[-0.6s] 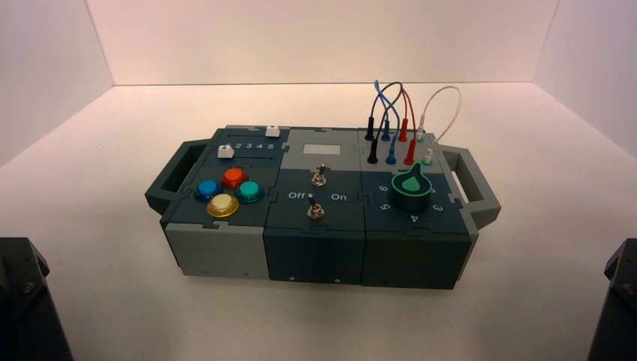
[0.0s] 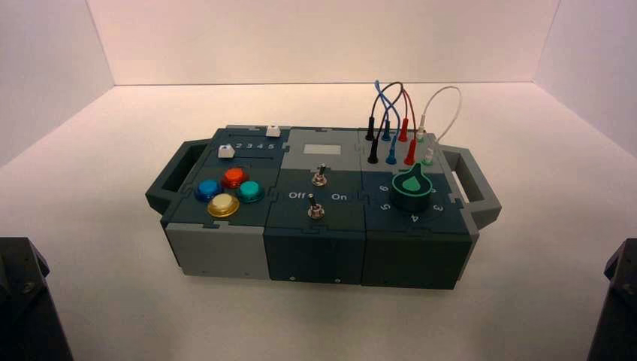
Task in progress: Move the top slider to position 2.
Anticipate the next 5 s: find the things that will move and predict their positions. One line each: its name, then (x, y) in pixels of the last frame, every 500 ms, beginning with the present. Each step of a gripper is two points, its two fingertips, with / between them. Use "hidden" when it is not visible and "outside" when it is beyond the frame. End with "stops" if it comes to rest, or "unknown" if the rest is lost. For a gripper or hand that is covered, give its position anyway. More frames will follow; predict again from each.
white slider knob: (273, 131) (273, 131) (273, 131) (273, 131) (273, 131) (273, 131) (271, 131) (260, 131) (250, 131) (245, 131) (244, 131)
robot's left gripper: outside (107, 3)/(107, 3) (148, 43)/(148, 43) (166, 66)/(166, 66) (169, 71)/(169, 71) (170, 73)/(170, 73) (170, 74)/(170, 74) (169, 77)/(169, 77) (169, 80)/(169, 80) stops
robot's right gripper: outside (518, 4)/(518, 4) (431, 25)/(431, 25) (345, 74)/(345, 74) (301, 109)/(301, 109) (287, 125)/(288, 125) (283, 127)/(284, 127) (278, 127)/(278, 127) (259, 131)/(259, 131) stops

